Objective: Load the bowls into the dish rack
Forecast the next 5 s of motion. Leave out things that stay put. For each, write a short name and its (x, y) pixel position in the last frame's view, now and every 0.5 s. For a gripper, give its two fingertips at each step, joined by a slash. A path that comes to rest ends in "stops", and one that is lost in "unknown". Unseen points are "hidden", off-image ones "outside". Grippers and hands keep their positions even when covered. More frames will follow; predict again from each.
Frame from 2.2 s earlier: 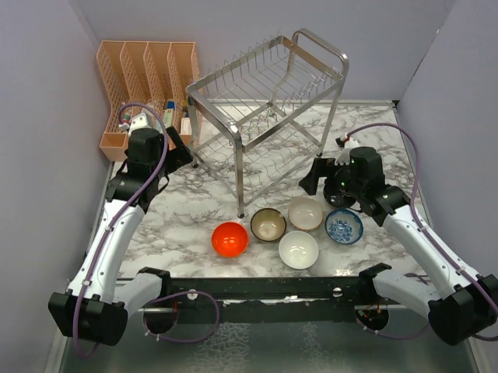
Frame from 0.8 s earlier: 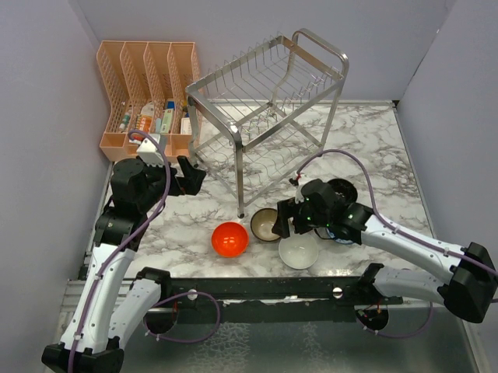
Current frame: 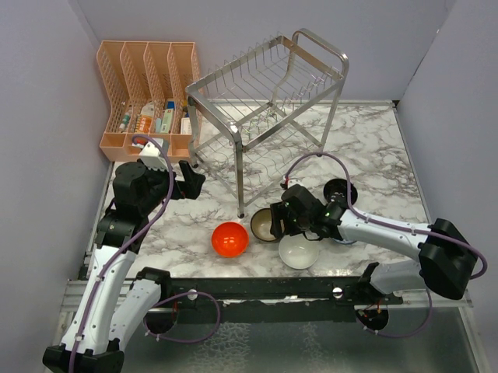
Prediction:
brown bowl with beige interior: (268, 225) (268, 225) (266, 226) (267, 216) (267, 192) (265, 179) (262, 165) (262, 159) (256, 156) (248, 144) (243, 137)
robot's right gripper: (272, 230)/(289, 226) (273, 228)/(285, 226) (279, 225)/(281, 224) (284, 218)/(285, 218) (286, 186)/(286, 186) (284, 169)/(284, 169) (279, 159)/(279, 159) (279, 155)/(279, 155) (270, 152)/(270, 152) (261, 140)/(261, 140) (258, 135)/(259, 135)

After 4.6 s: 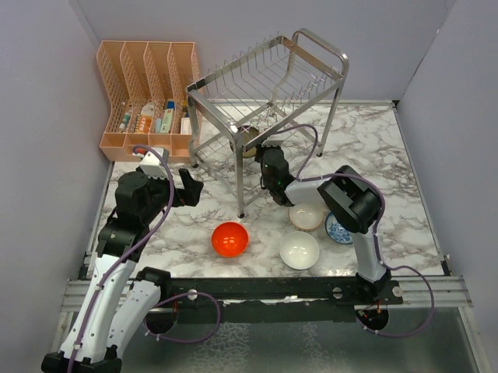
brown bowl with beige interior: (246, 141) (242, 136) (235, 138) (229, 141) (226, 142) stops
robot's left gripper: (176, 179)/(203, 182) (178, 181)/(204, 183) (179, 181)/(205, 183) (180, 182)/(205, 184) (180, 182)/(206, 184) (180, 182)/(206, 184) (180, 181)/(206, 183) (179, 181)/(205, 183) (179, 181)/(205, 182) (190, 182)/(196, 181) (199, 172)/(199, 172)
robot's right gripper: (261, 138)/(261, 138) (256, 133)/(257, 133) (250, 134)/(250, 134) (242, 135)/(242, 135) (241, 138)/(243, 138) (235, 140)/(240, 138) (240, 136)/(240, 136) (239, 135)/(239, 135) (238, 140)/(240, 139) stops

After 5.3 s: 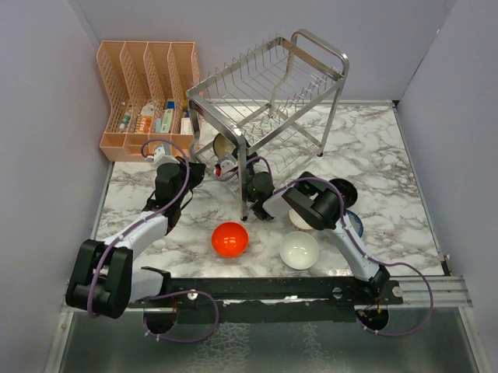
brown bowl with beige interior: (225, 145) (225, 145) (225, 145) (226, 145) (228, 145) (230, 145) (232, 145) (232, 144) stops
robot's left gripper: (203, 164)/(203, 164) (208, 155)/(208, 155) (215, 151)/(215, 151) (219, 148)/(219, 148) (219, 146)/(219, 146) (219, 144)/(219, 144) (220, 144)/(220, 144) stops
robot's right gripper: (237, 141)/(240, 139) (237, 142)/(241, 140) (237, 142)/(241, 140) (238, 142)/(242, 140) (238, 147)/(242, 144) (237, 150)/(241, 146) (231, 151)/(235, 147) (230, 146)/(234, 144) (232, 140)/(235, 138) (229, 148)/(242, 137) (237, 145)/(253, 135)

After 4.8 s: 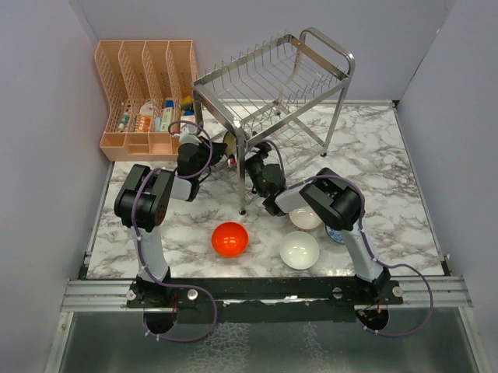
brown bowl with beige interior: (234, 143) (237, 143) (238, 143) (239, 145) (244, 147) (247, 147) (248, 148) (248, 148) (249, 149) (250, 151) (240, 146)
robot's left gripper: (224, 145)/(224, 145) (224, 145)/(224, 145) (224, 145)/(224, 145) (224, 145)/(224, 145) (224, 145)/(224, 145) (224, 145)/(224, 145) (221, 148)/(221, 148) (222, 155)/(222, 155) (220, 162)/(220, 162) (217, 162)/(217, 162) (216, 163)/(216, 163)
robot's right gripper: (236, 143)/(251, 133) (237, 145)/(253, 135) (235, 155)/(251, 145) (237, 154)/(254, 146) (240, 151)/(258, 146) (246, 145)/(263, 143) (255, 147)/(271, 149) (255, 148)/(268, 151) (257, 154)/(264, 156) (262, 152)/(262, 152) (254, 134)/(254, 134)

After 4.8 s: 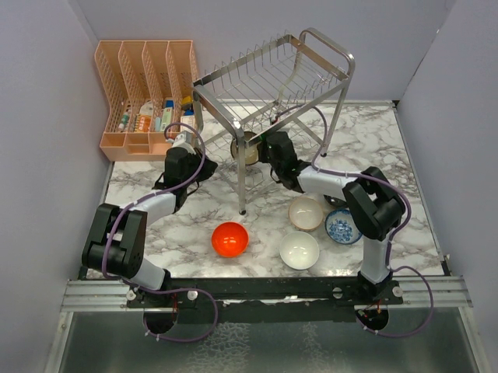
brown bowl with beige interior: (247, 148) (233, 143) (225, 139) (225, 140) (227, 139) (231, 136) stops
robot's right gripper: (259, 145)/(260, 145) (250, 134)/(251, 134) (243, 129)/(243, 128) (240, 131)/(241, 131) (235, 133)/(237, 132) (233, 135)/(234, 134) (234, 129)/(238, 126) (234, 139)/(244, 134) (239, 140)/(250, 139) (241, 140)/(251, 140) (245, 131)/(256, 132)

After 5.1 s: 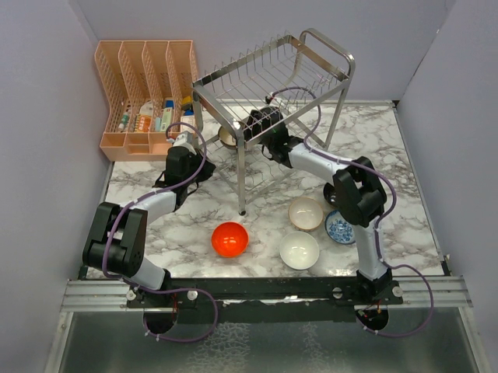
brown bowl with beige interior: (233, 135) (233, 135) (233, 137) (232, 143) (236, 134) (233, 138) (225, 141) (221, 142) (221, 135) (228, 128) (231, 137)
robot's right gripper: (244, 130)/(254, 131) (242, 134)/(250, 135) (247, 136)/(247, 136) (247, 136)/(247, 136) (245, 127)/(245, 127) (241, 127)/(241, 127) (232, 132)/(232, 132) (227, 133)/(227, 132) (227, 125)/(227, 125) (231, 119)/(231, 119) (235, 128)/(235, 128)

